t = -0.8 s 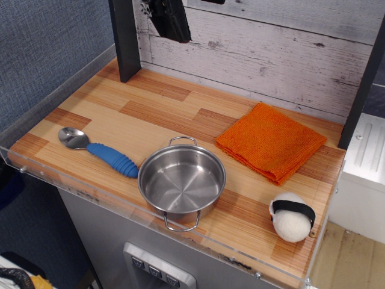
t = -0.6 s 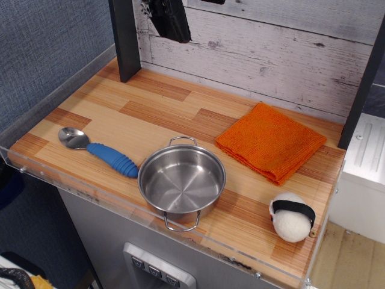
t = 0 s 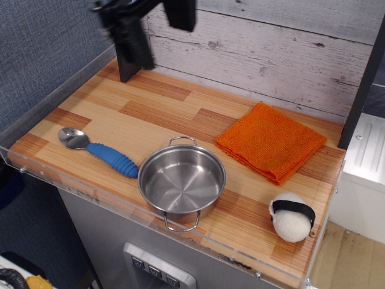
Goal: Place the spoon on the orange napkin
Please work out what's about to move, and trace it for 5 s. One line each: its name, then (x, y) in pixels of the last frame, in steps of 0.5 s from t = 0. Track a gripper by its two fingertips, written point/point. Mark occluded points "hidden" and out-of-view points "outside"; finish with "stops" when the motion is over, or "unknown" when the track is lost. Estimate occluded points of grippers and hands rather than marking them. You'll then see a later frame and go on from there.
spoon with blue handle: (99, 152) (99, 152) (99, 152) (99, 152) (99, 152) (99, 152) (101, 150) (97, 148) (95, 113) (138, 93) (209, 93)
black robot gripper: (146, 68)/(186, 30) (60, 117)/(108, 78) (40, 141)/(81, 104) (57, 155)/(90, 123) (76, 161)/(103, 134) (91, 165)/(113, 144) (104, 166)/(117, 151) (97, 165)/(110, 150) (95, 130)/(109, 114) (140, 110)/(153, 93) (212, 109)/(224, 91)

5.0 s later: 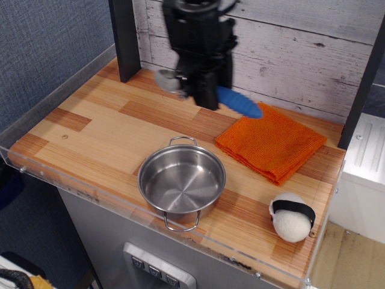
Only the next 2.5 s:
spoon with blue handle: (209, 93) (240, 108) (261, 128) (262, 132) (263, 135) (264, 139)
black robot gripper: (212, 109)/(224, 91) (243, 123)/(254, 105) (265, 142)/(274, 126) (265, 130)/(278, 110) (265, 118)/(283, 93) (265, 107)/(287, 76)

